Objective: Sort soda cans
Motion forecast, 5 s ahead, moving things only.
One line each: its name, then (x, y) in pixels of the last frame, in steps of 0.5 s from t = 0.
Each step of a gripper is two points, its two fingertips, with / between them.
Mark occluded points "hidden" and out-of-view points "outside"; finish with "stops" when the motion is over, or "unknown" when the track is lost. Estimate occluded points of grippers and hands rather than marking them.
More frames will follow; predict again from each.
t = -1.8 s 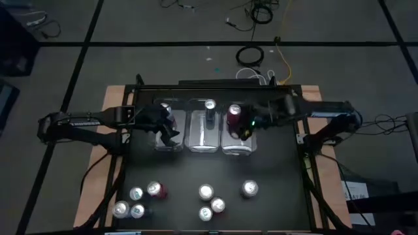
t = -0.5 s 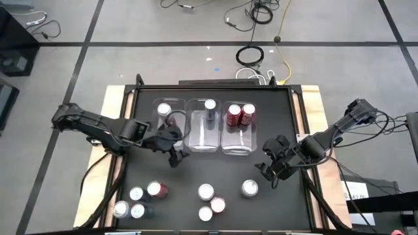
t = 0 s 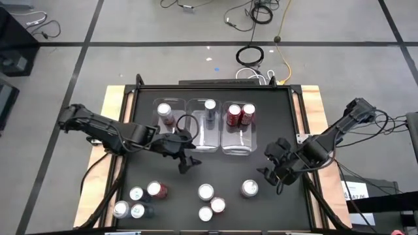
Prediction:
robot's left gripper: (196, 148)/(202, 163) (196, 145)/(204, 159) (196, 144)/(204, 157) (203, 145)/(209, 157) (199, 148)/(206, 162) (198, 144)/(201, 163) (192, 143)/(196, 162) (185, 148)/(195, 159) (198, 172)/(213, 179) (195, 181)/(214, 184) (197, 190)/(216, 189)
robot's right gripper: (258, 170)/(264, 155) (260, 175)/(266, 159) (260, 175)/(267, 160) (260, 175)/(267, 160) (260, 175)/(266, 160) (260, 175)/(267, 160) (260, 176)/(266, 161) (260, 176)/(266, 161) (264, 181)/(268, 164) stops

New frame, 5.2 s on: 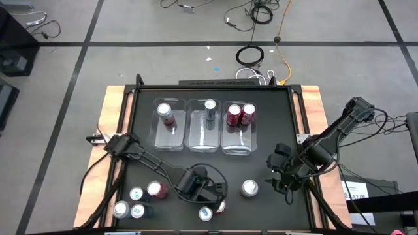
silver and red soda can: hidden hidden hidden hidden hidden hidden hidden (211, 161) (193, 124) (177, 114) (174, 125)
robot's left gripper: (199, 194)/(218, 193) (199, 196)/(218, 196) (202, 191)/(220, 191) (200, 189)/(218, 190) (202, 189)/(218, 190) (203, 189)/(218, 191) (204, 180)/(219, 185) (207, 156)/(221, 163) (192, 114)/(204, 124) (169, 108)/(178, 119) (173, 117)/(180, 128)
robot's right gripper: (265, 181)/(267, 163) (267, 183)/(269, 165) (269, 185)/(270, 167) (269, 185)/(270, 167) (269, 185)/(270, 167) (269, 185)/(270, 167) (269, 185)/(270, 167) (268, 185)/(270, 167) (263, 179)/(268, 162) (261, 175)/(267, 160) (257, 170)/(266, 156)

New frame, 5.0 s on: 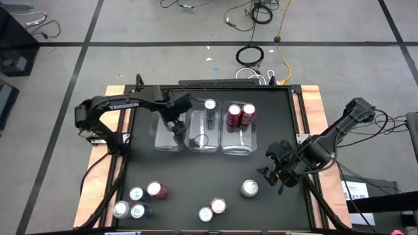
silver and red soda can: (174, 125) (175, 119) (176, 115) stops
robot's left gripper: (173, 117)/(180, 128) (173, 114)/(180, 124) (175, 108)/(182, 118) (175, 107)/(183, 117) (175, 104)/(183, 114) (172, 106)/(180, 116) (176, 100)/(187, 108) (187, 134)/(197, 145) (204, 169)/(213, 182) (209, 187)/(217, 204) (208, 188)/(217, 205)

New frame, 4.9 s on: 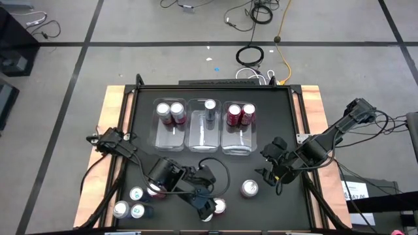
robot's left gripper: (208, 188)/(217, 205) (208, 188)/(216, 204) (212, 203)/(219, 222) (207, 209)/(213, 225) (207, 205)/(213, 222) (206, 206)/(212, 223) (205, 209)/(210, 225) (201, 206)/(206, 222) (202, 206)/(207, 222) (202, 208)/(207, 220) (197, 205)/(204, 216)

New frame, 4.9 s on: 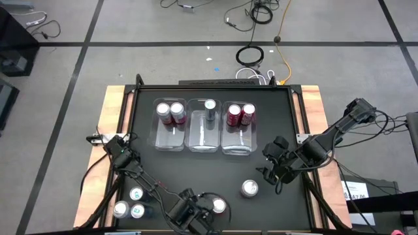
slim blue soda can: hidden hidden hidden (204, 128) (208, 120) (202, 128) (199, 123) (198, 113) (199, 113) stops
robot's left gripper: (199, 207)/(205, 219) (193, 188)/(201, 198) (195, 145)/(204, 154) (203, 112)/(209, 122) (206, 107)/(210, 118) (199, 118)/(202, 128) (196, 111)/(201, 120) (195, 103)/(201, 111) (196, 104)/(202, 112) stops
robot's right gripper: (256, 169)/(262, 153) (256, 169)/(262, 153) (254, 170)/(260, 154) (249, 172)/(256, 157) stops

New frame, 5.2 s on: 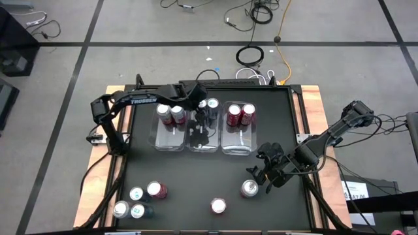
robot's left gripper: (197, 103)/(204, 112) (192, 102)/(201, 111) (183, 125)/(194, 134) (163, 156)/(176, 163) (150, 161)/(162, 168) (149, 164)/(158, 173) (146, 171)/(154, 180) (139, 178)/(148, 187) (135, 183)/(144, 192) (134, 187)/(144, 197) (134, 190)/(144, 201)

